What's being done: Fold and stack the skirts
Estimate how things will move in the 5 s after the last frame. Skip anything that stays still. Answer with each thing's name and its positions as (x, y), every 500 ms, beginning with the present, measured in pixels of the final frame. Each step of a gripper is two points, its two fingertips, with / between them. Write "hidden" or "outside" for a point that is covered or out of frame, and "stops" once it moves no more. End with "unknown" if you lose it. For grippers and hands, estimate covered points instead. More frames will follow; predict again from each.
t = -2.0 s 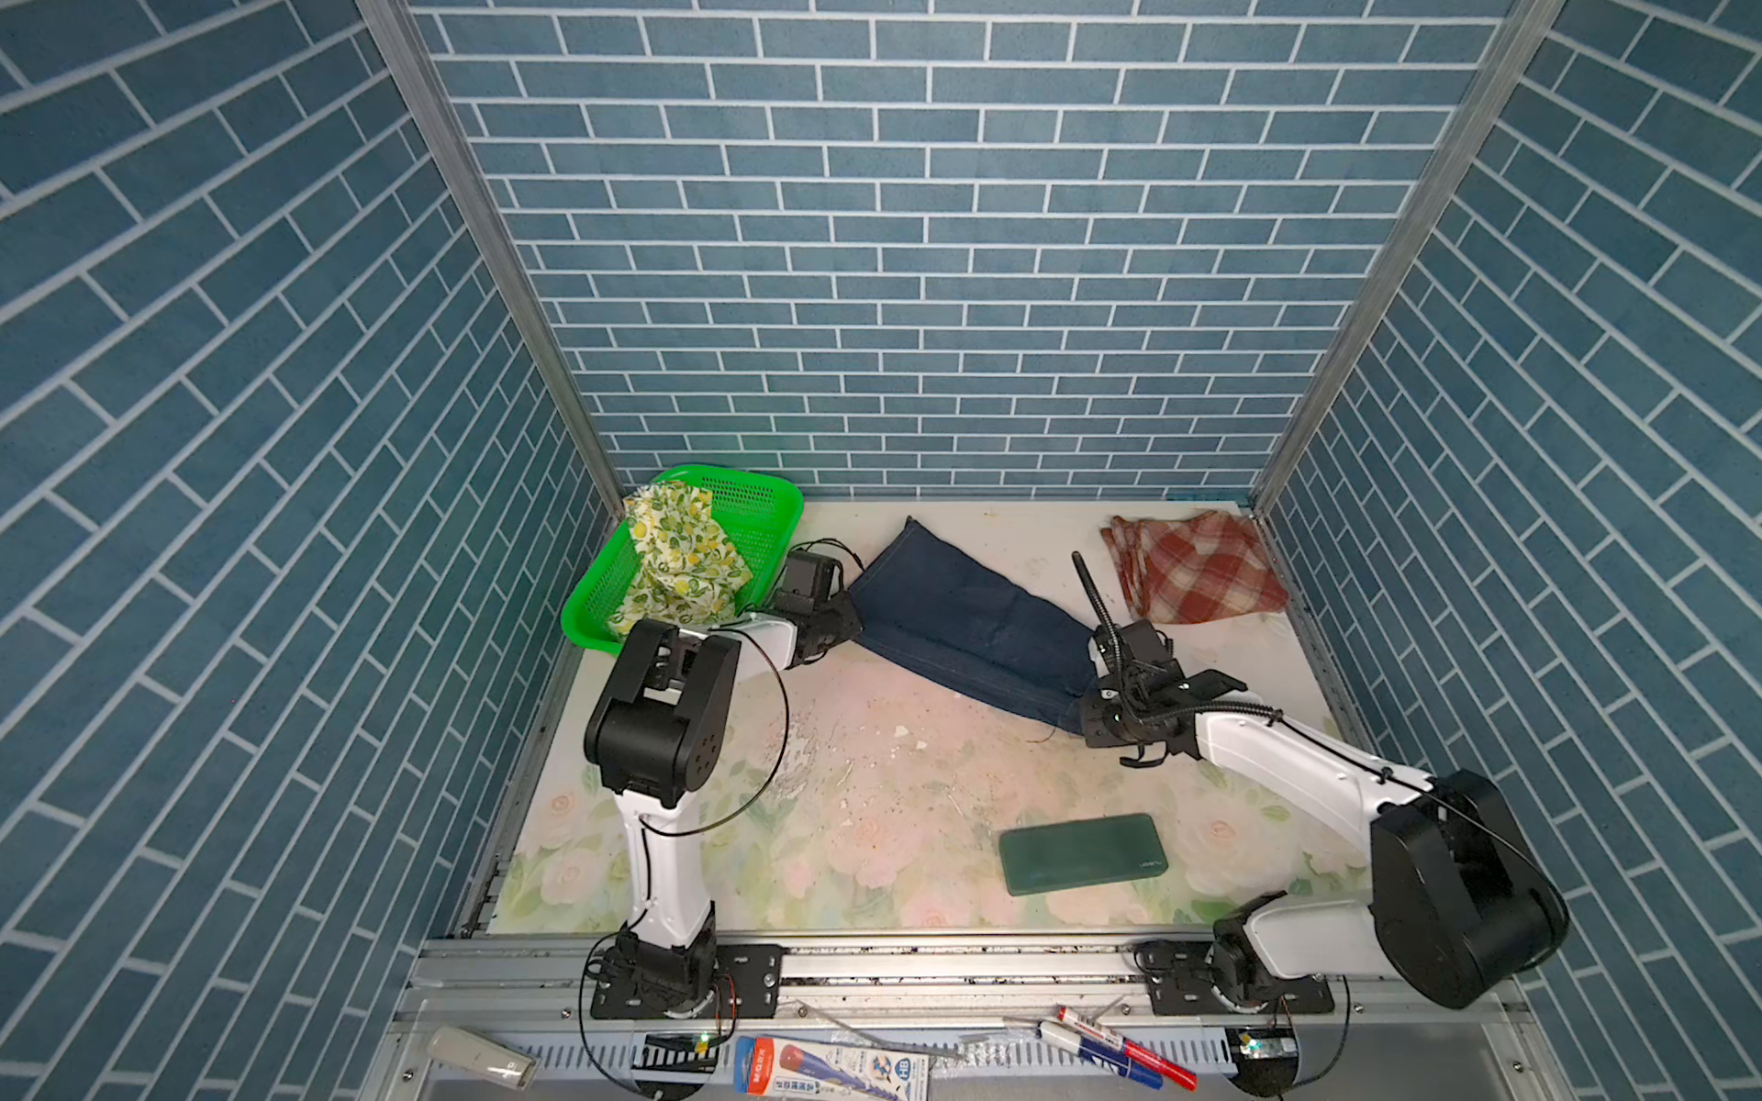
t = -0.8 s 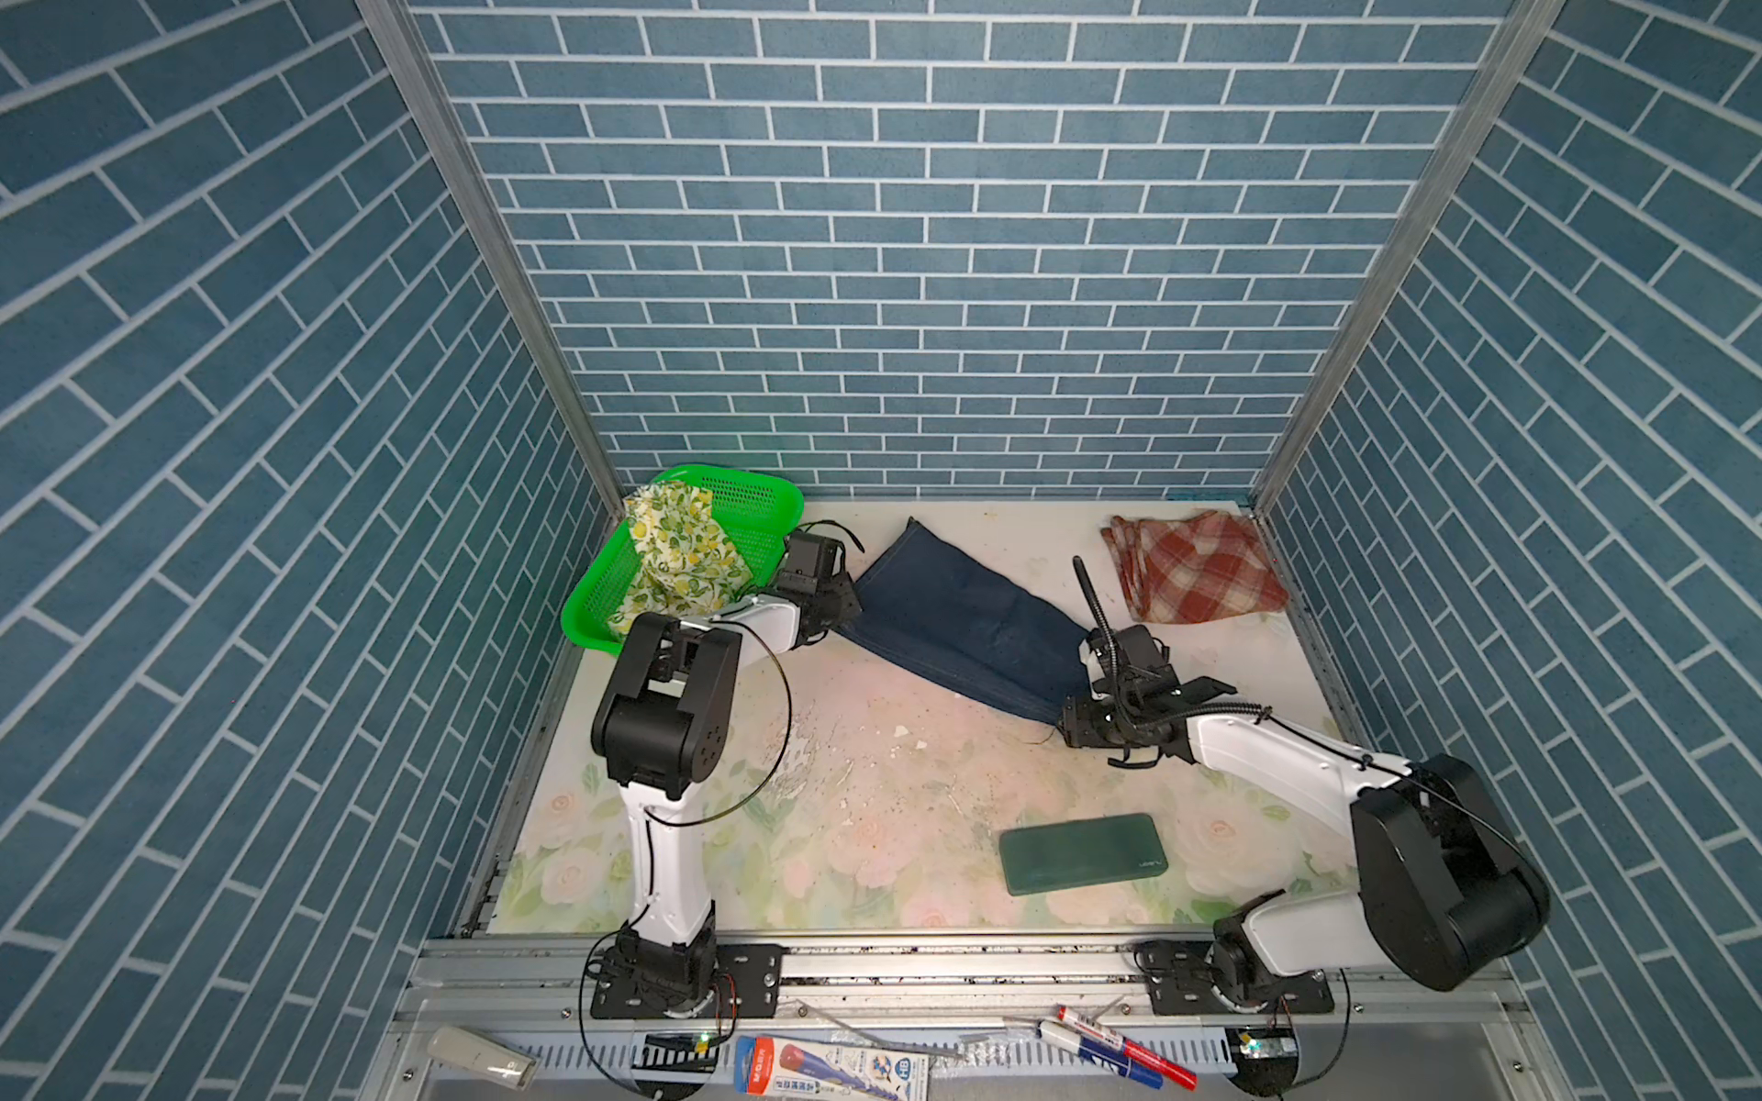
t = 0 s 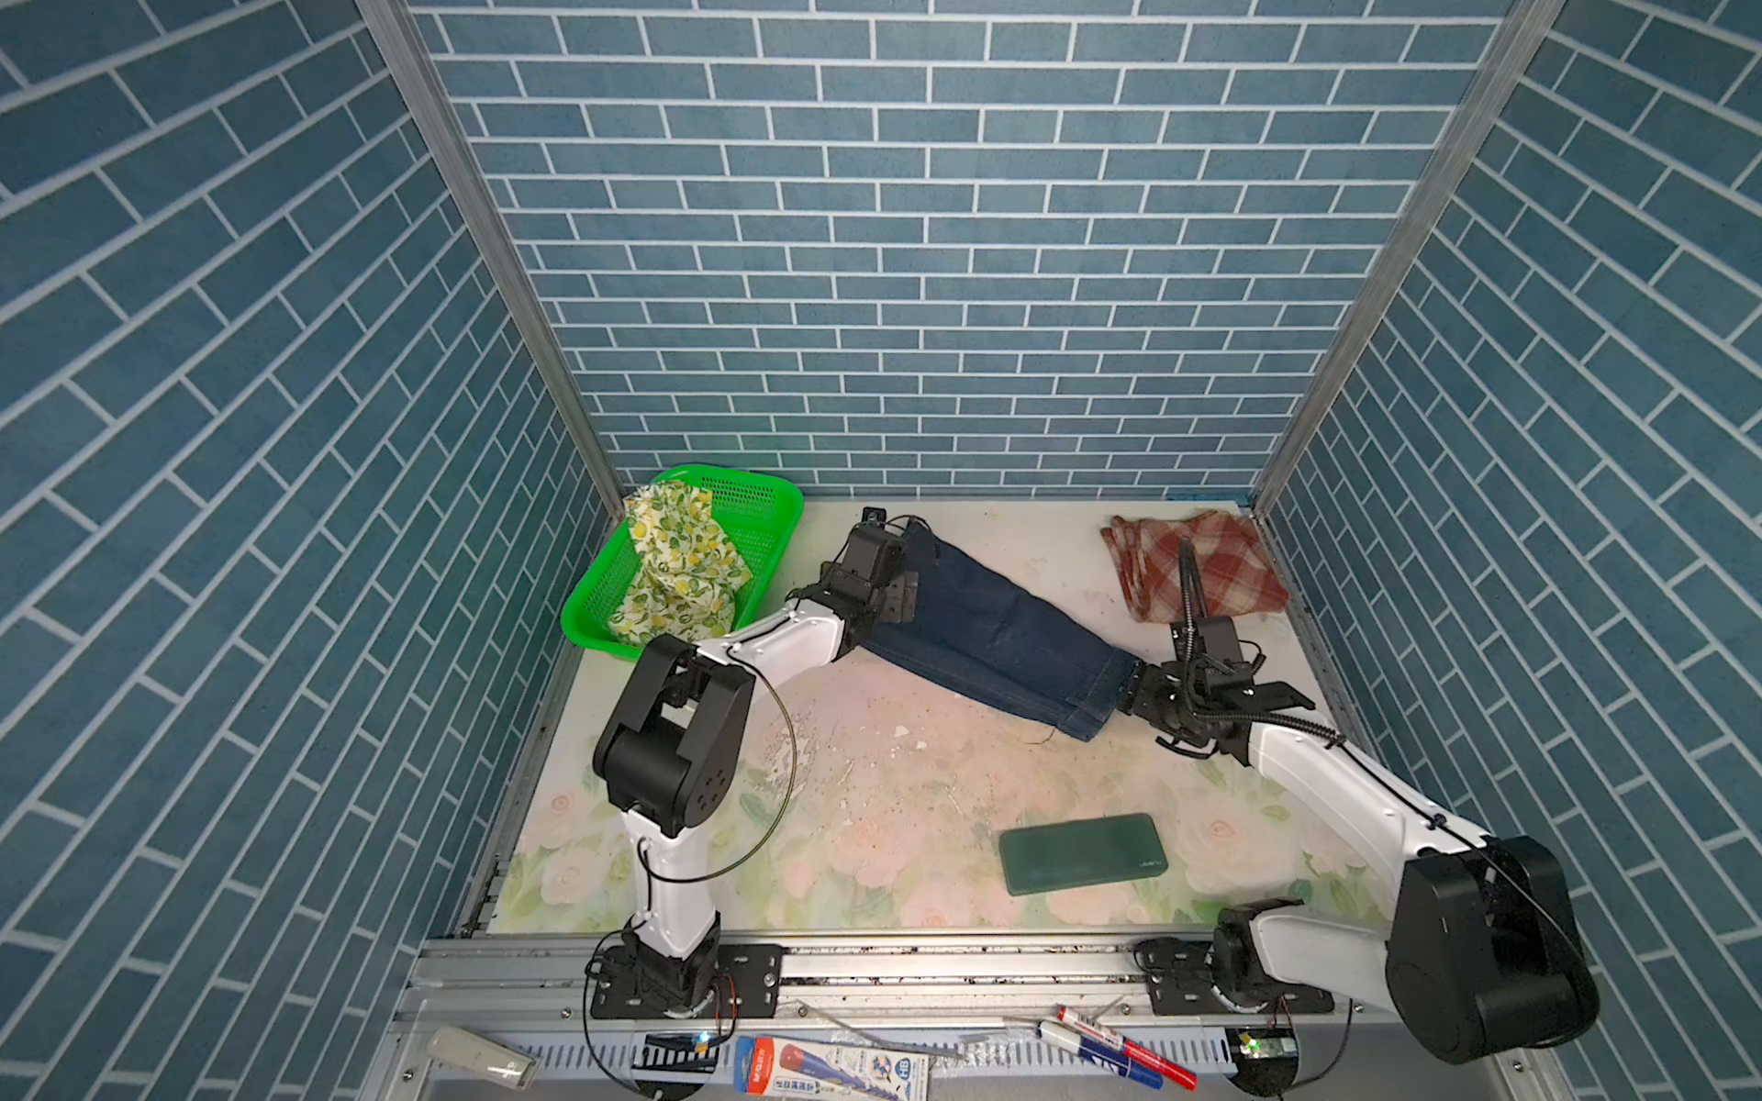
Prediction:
dark blue denim skirt: (977, 628) (977, 628) (977, 628) (987, 635) (1006, 647) (1014, 649) (1018, 652) (999, 663) (977, 666) stops
robot's left gripper: (846, 576)/(901, 583) (850, 585)/(901, 603) (849, 587)/(891, 598) (856, 596)/(893, 604) (860, 599)/(902, 604) (887, 620)/(901, 621) (893, 649)/(894, 649) (895, 684)/(896, 683) stops
robot's right gripper: (1118, 691)/(1162, 712) (1103, 693)/(1138, 725) (1089, 680)/(1107, 703) (1100, 689)/(1103, 692) (1144, 691)/(1148, 694) (1147, 685)/(1152, 688) (1150, 659)/(1155, 661) (1089, 638)/(1095, 639) (992, 634)/(996, 635) (931, 645)/(945, 647) (956, 605)/(985, 613)

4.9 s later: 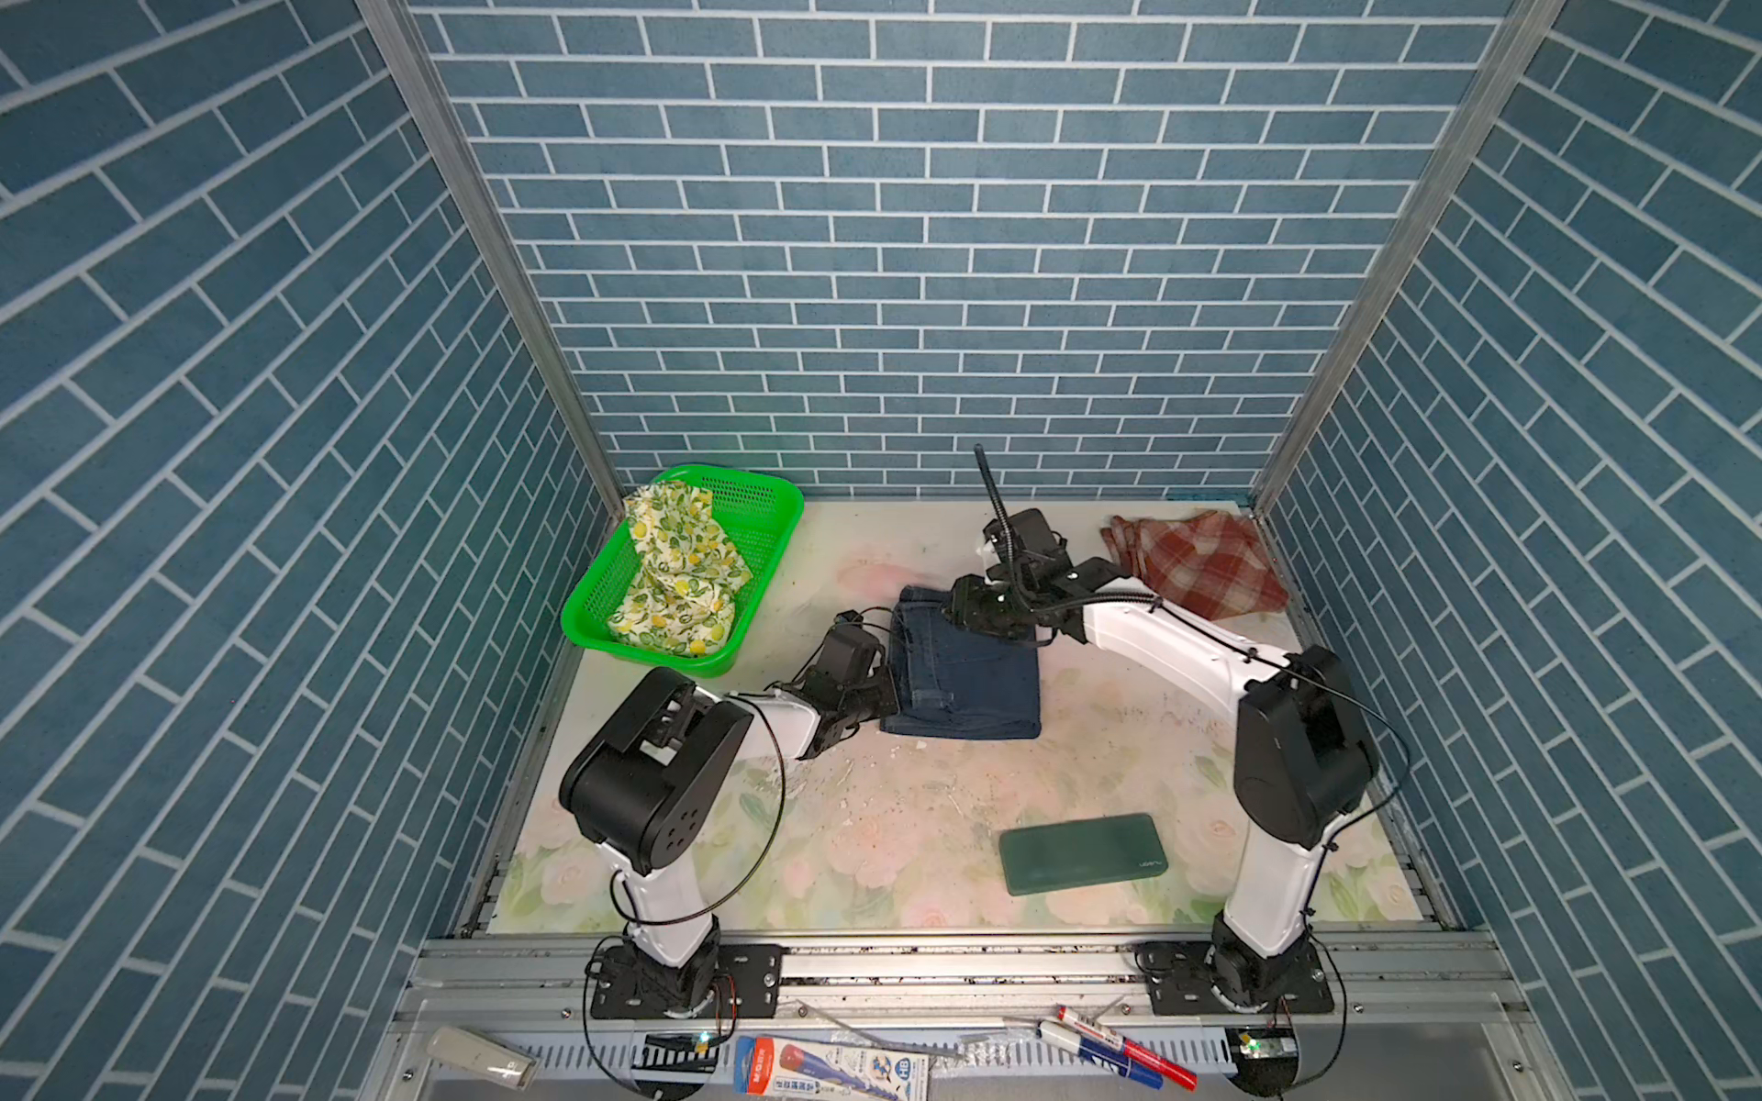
robot's left gripper: (895, 689)/(896, 688) (907, 698)/(908, 697) (876, 717)/(906, 714) (891, 691)/(917, 688) (928, 691)/(933, 690) (933, 673)/(935, 673) (912, 683)/(924, 681) (899, 671)/(908, 668) (948, 649)/(962, 648) (925, 665)/(935, 664) (923, 667)/(923, 667)
robot's right gripper: (941, 612)/(970, 618) (1001, 625)/(1033, 634) (1007, 632)/(1041, 638) (1013, 632)/(1046, 637) (1021, 635)/(1054, 640) (1023, 637)/(1055, 642) (1022, 654)/(1055, 657) (1021, 671)/(1054, 674) (1038, 637)/(1078, 648) (1025, 633)/(1067, 647) (1006, 624)/(1040, 637)

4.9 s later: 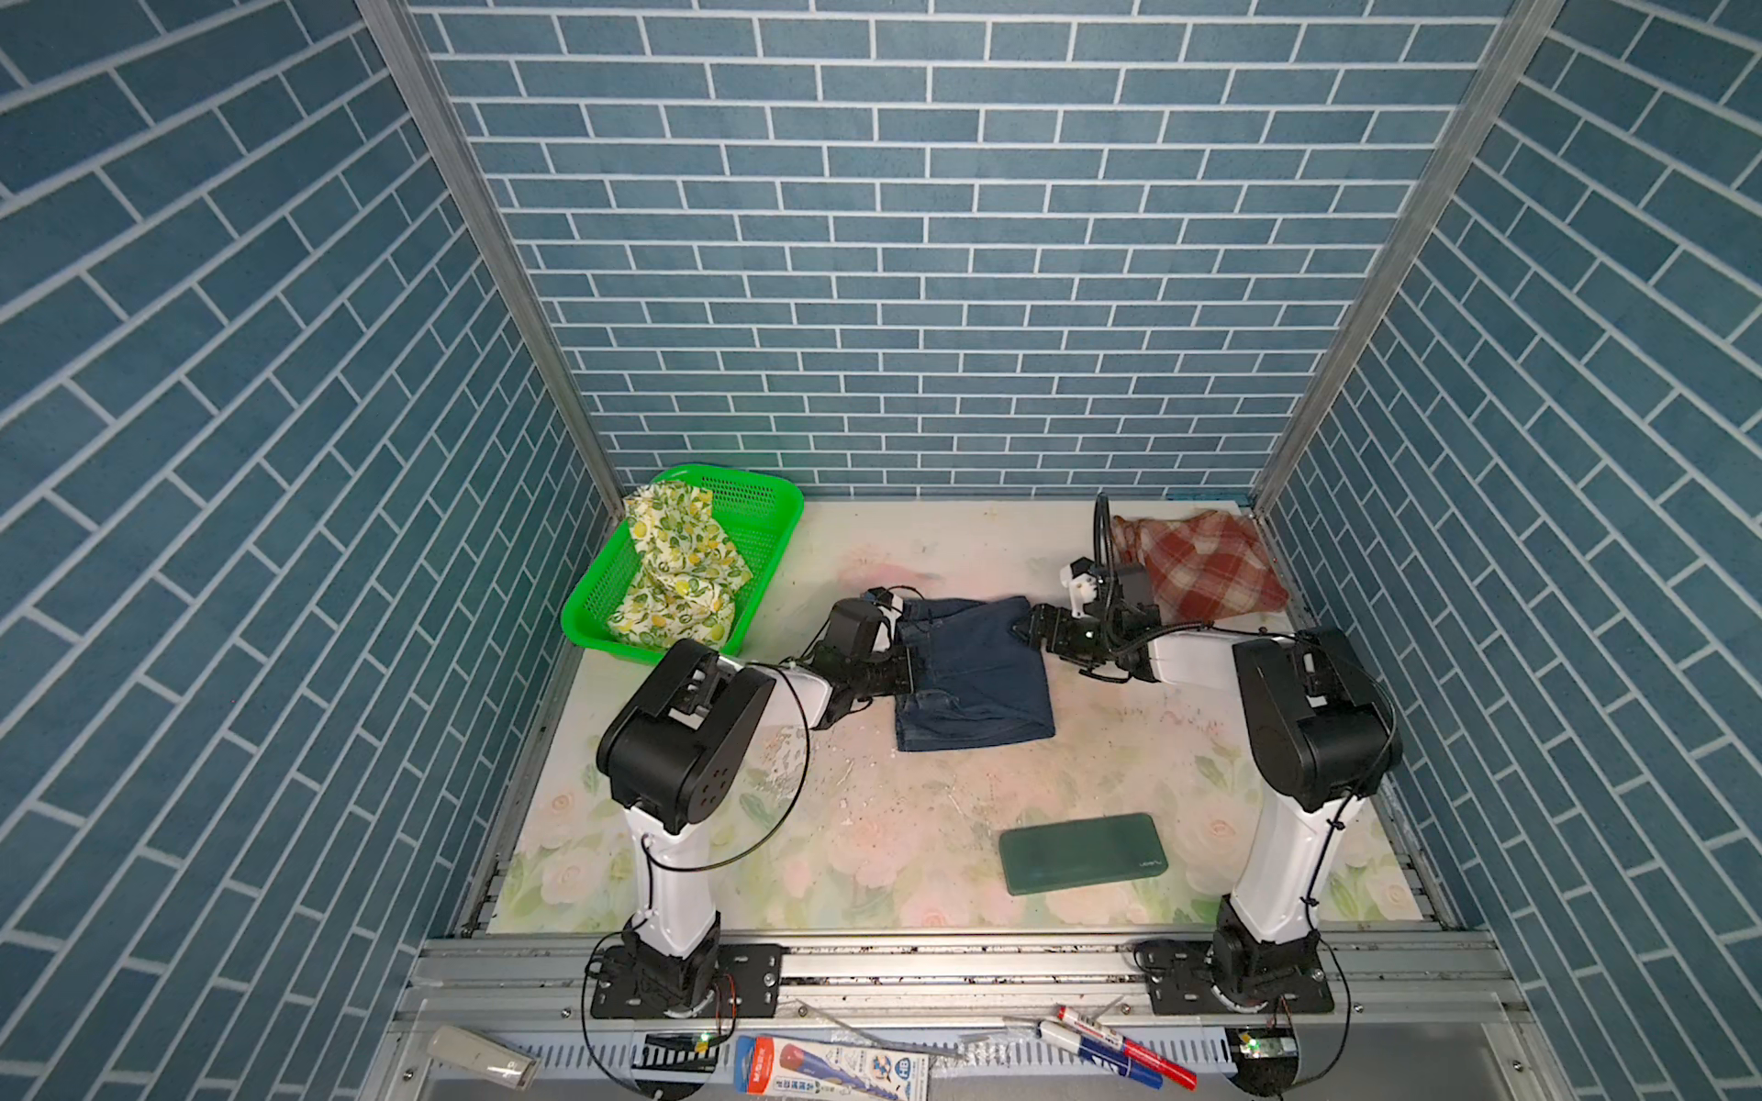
dark blue denim skirt: (975, 674) (975, 673) (975, 669) (1011, 631) (1061, 581) (1097, 530) (1132, 496) (1170, 528) (1172, 527) (1176, 523) (1185, 534)
robot's left gripper: (923, 667)/(923, 667) (924, 665)/(924, 665) (925, 664)/(925, 664) (899, 638)/(931, 634) (898, 657)/(932, 651) (902, 664)/(934, 656) (901, 660)/(933, 652) (901, 659)/(933, 651) (899, 653)/(933, 646) stops
robot's right gripper: (1010, 629)/(1047, 643) (991, 616)/(1018, 626) (992, 624)/(996, 625) (1038, 576)/(1044, 577) (1090, 508)/(1097, 509) (1130, 477)/(1136, 479) (1170, 444)/(1175, 448) (1247, 525)/(1250, 531) (1251, 522)/(1253, 528) (1257, 506)/(1259, 512) (1259, 560)/(1263, 585)

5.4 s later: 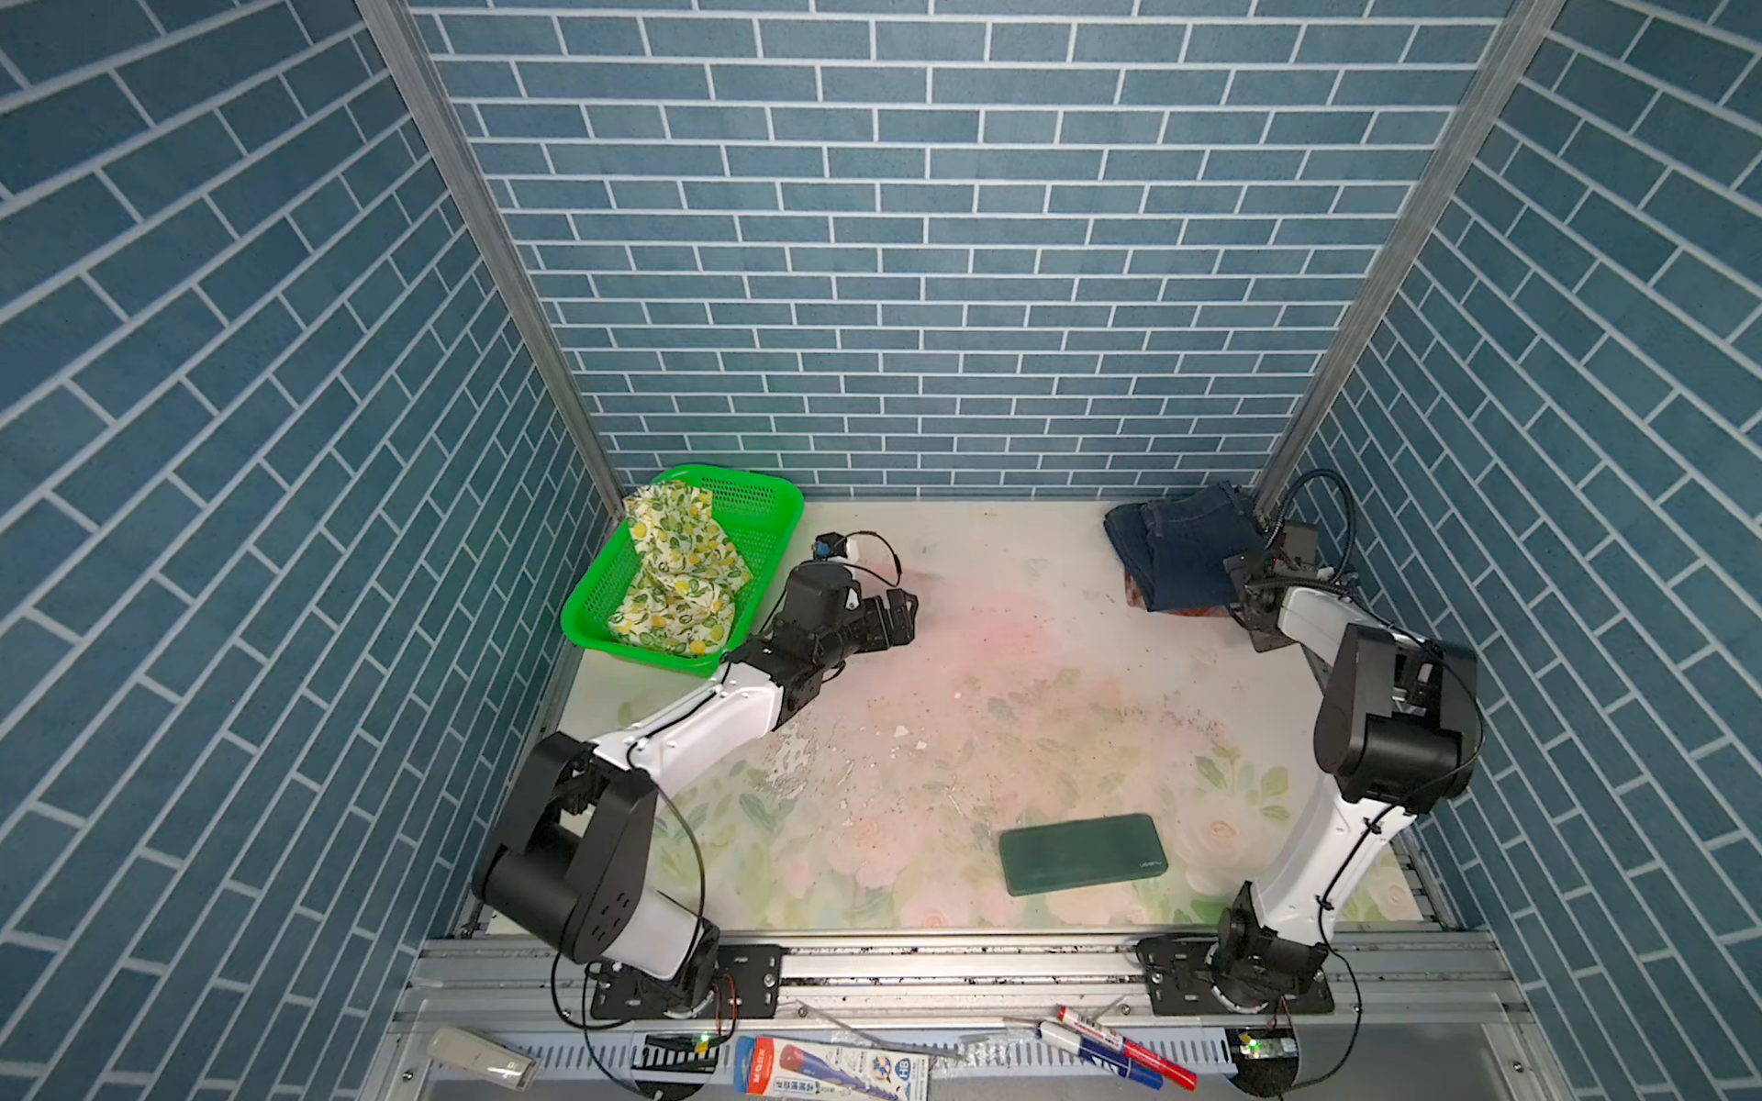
yellow lemon-print skirt: (680, 570) (680, 570) (680, 570) (680, 570) (681, 571) (703, 559) (809, 536) (958, 617) (1013, 658) stops
robot's left gripper: (860, 610)/(916, 602) (784, 569)/(854, 561) (680, 551)/(746, 529) (650, 567)/(709, 546) (656, 596)/(696, 578) (675, 518)/(676, 518) (817, 435)/(818, 435) (918, 512)/(960, 508) (870, 588)/(930, 588) (874, 686)/(933, 701) (932, 663)/(933, 663)
robot's right gripper: (1247, 570)/(1268, 627) (1192, 592)/(1238, 638) (1117, 589)/(1173, 600) (1071, 598)/(1116, 591) (1054, 606)/(1096, 594) (1050, 604)/(1087, 593) (1083, 589)/(1125, 587) (1159, 584)/(1204, 599) (1119, 599)/(1165, 611) (1105, 609)/(1150, 619) (1107, 604)/(1151, 613)

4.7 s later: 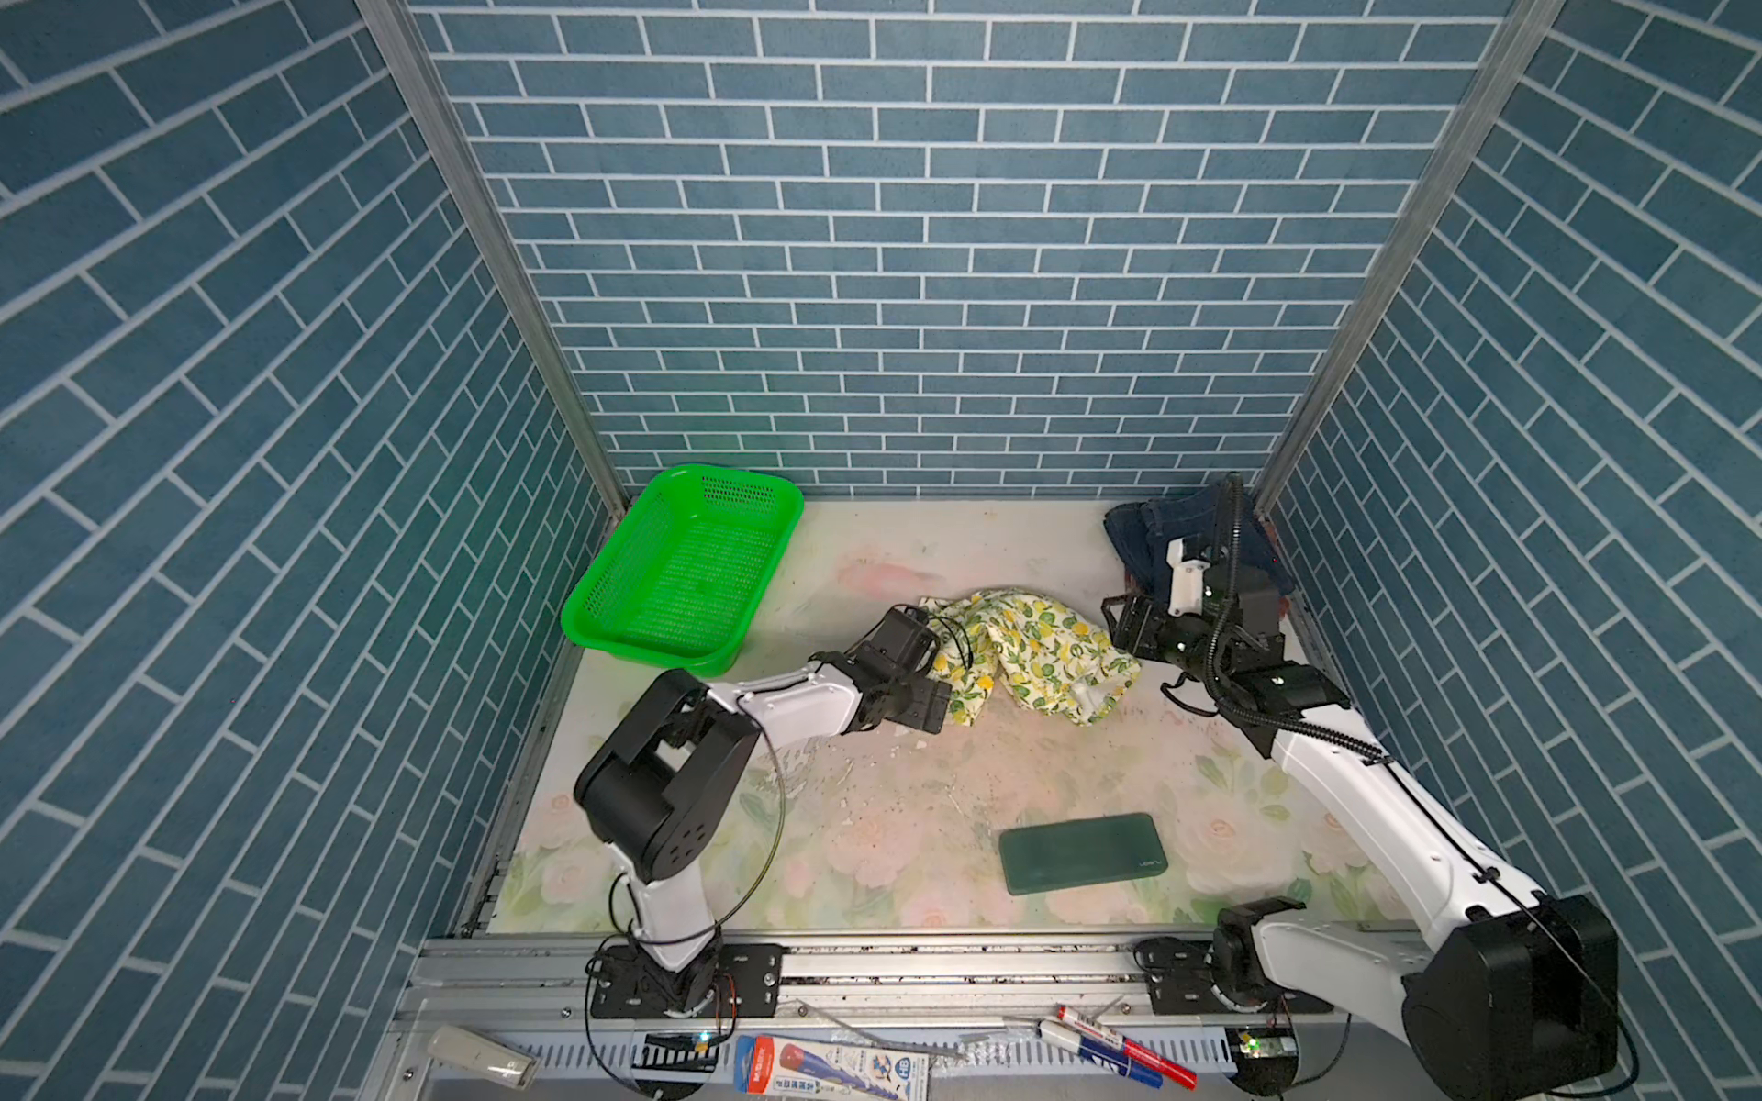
yellow lemon-print skirt: (1013, 658) (1003, 658) (1002, 665) (997, 661) (997, 661) (985, 647) (978, 615) (959, 585) (952, 584) (965, 600) (977, 617)
robot's left gripper: (885, 688)/(940, 705) (940, 588)/(941, 588) (934, 580)/(942, 582) (867, 589)/(917, 596) (876, 601)/(922, 604) (936, 535)/(937, 535) (959, 475)/(960, 475) (975, 439)/(976, 439) (991, 438)/(991, 438) (980, 453)/(981, 453) (910, 533)/(910, 533)
robot's right gripper: (1105, 604)/(1149, 613) (1104, 606)/(1149, 614) (1085, 621)/(1130, 626) (1086, 628)/(1131, 633) (1069, 626)/(1111, 629) (1025, 655)/(1065, 649) (993, 658)/(1038, 646) (981, 649)/(1036, 633) (969, 638)/(1029, 619) (1011, 595)/(1013, 594) (1038, 572)/(1043, 577)

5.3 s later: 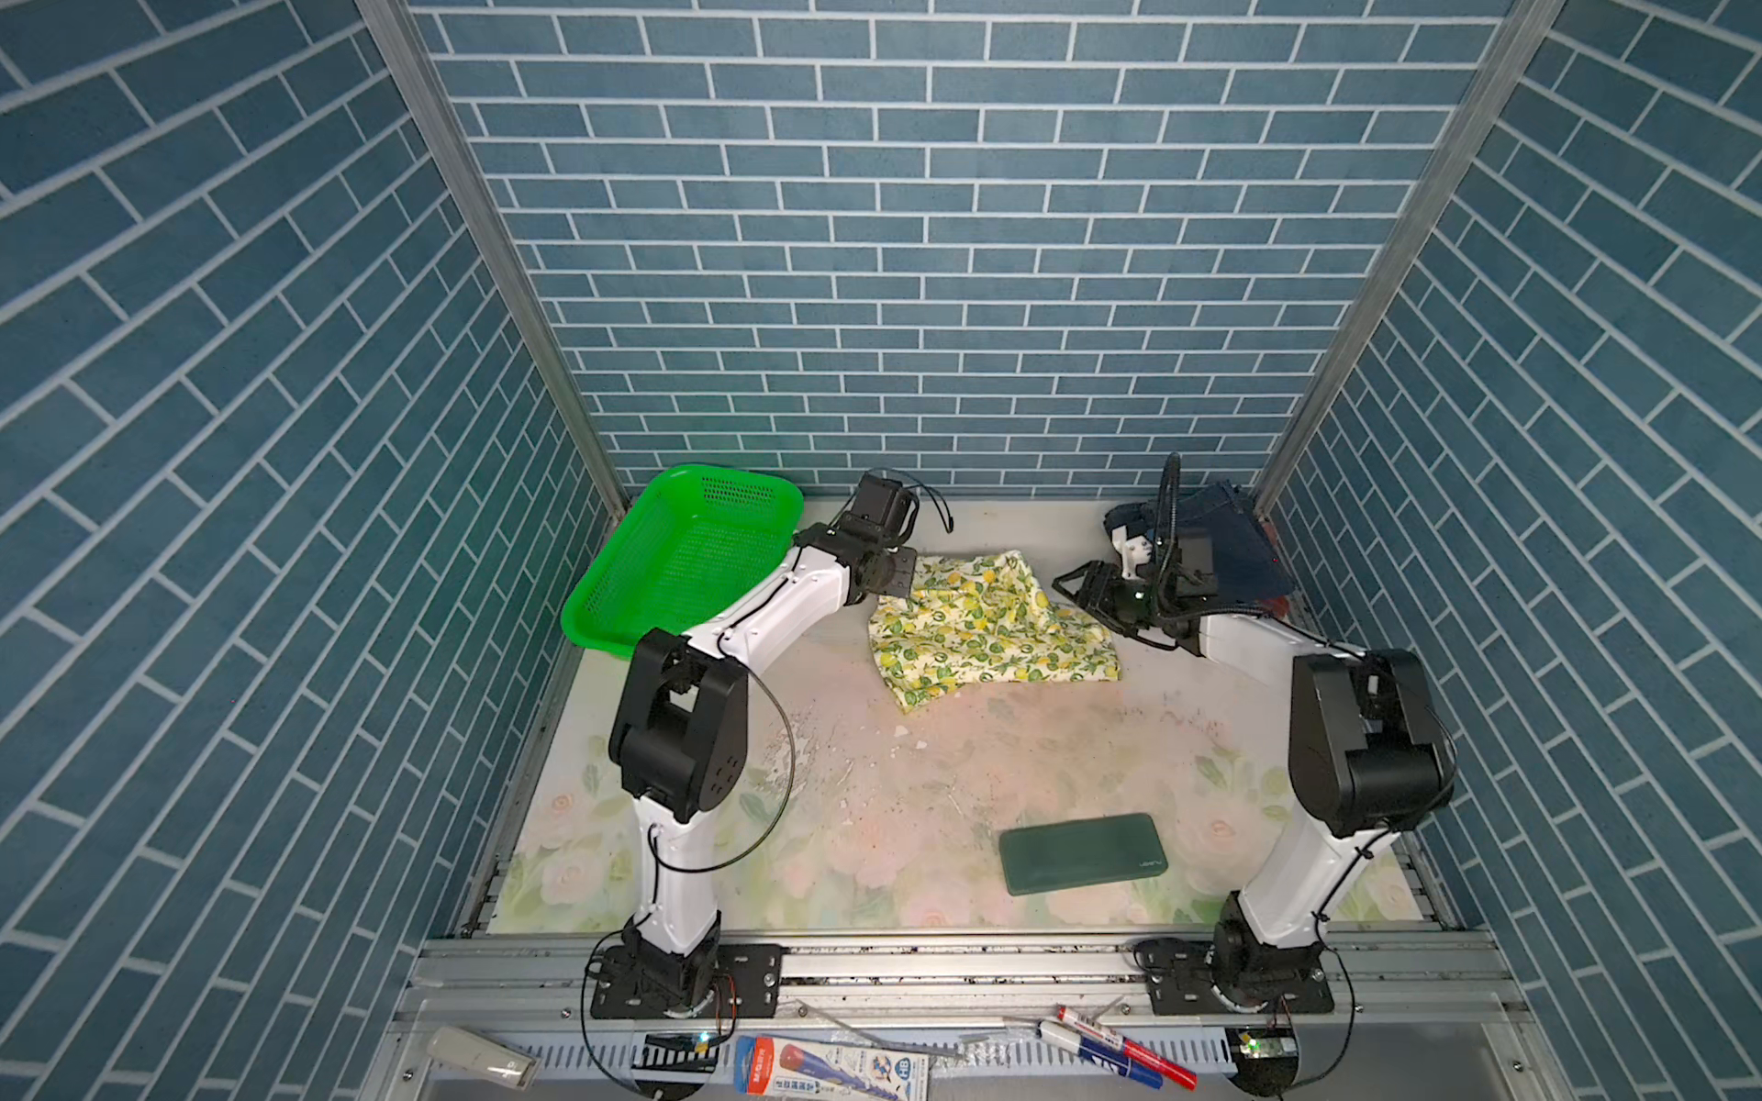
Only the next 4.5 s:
yellow lemon-print skirt: (986, 628) (984, 626) (982, 624) (975, 612) (954, 572) (942, 568) (961, 569) (976, 558) (989, 554) (1006, 556)
robot's left gripper: (889, 569)/(889, 569) (895, 559)/(896, 559) (894, 556)/(895, 556) (893, 553)/(893, 553) (844, 474)/(845, 474) (812, 454)/(812, 454) (877, 433)/(878, 433) (866, 476)/(866, 476) (838, 448)/(838, 448) (825, 447)/(826, 447)
robot's right gripper: (1053, 583)/(1075, 600) (1011, 613)/(1036, 613) (995, 623)/(1018, 625) (1013, 610)/(1014, 610) (1078, 516)/(1079, 516) (1099, 524)/(1100, 524) (1097, 450)/(1097, 450) (1060, 469)/(1061, 469) (1092, 428)/(1093, 428) (1156, 415)/(1157, 414)

